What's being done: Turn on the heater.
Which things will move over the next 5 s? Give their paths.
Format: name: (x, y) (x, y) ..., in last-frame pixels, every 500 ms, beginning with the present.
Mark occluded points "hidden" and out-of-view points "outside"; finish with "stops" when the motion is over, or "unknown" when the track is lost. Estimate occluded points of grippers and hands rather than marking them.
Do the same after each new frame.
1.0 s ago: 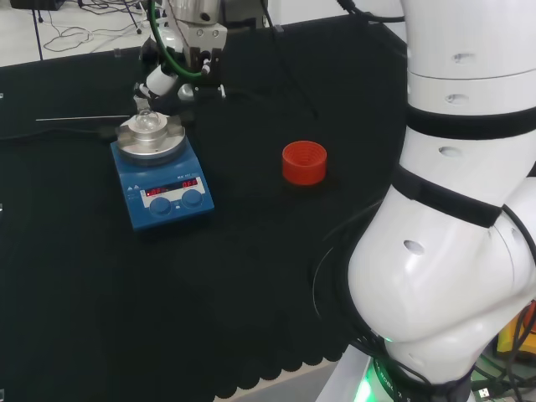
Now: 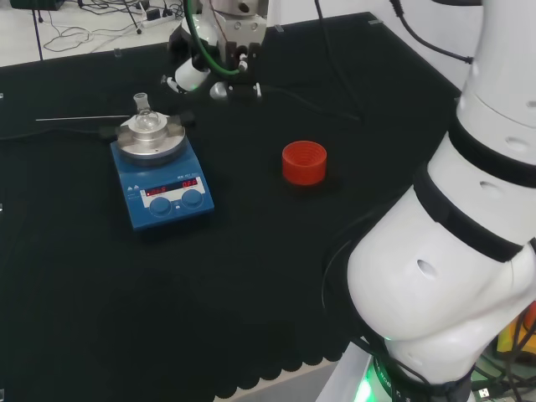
robot's hand: (169, 72) (190, 90) (196, 115) (218, 139) (218, 137) (214, 151) (207, 170) (198, 182) (189, 186) stops

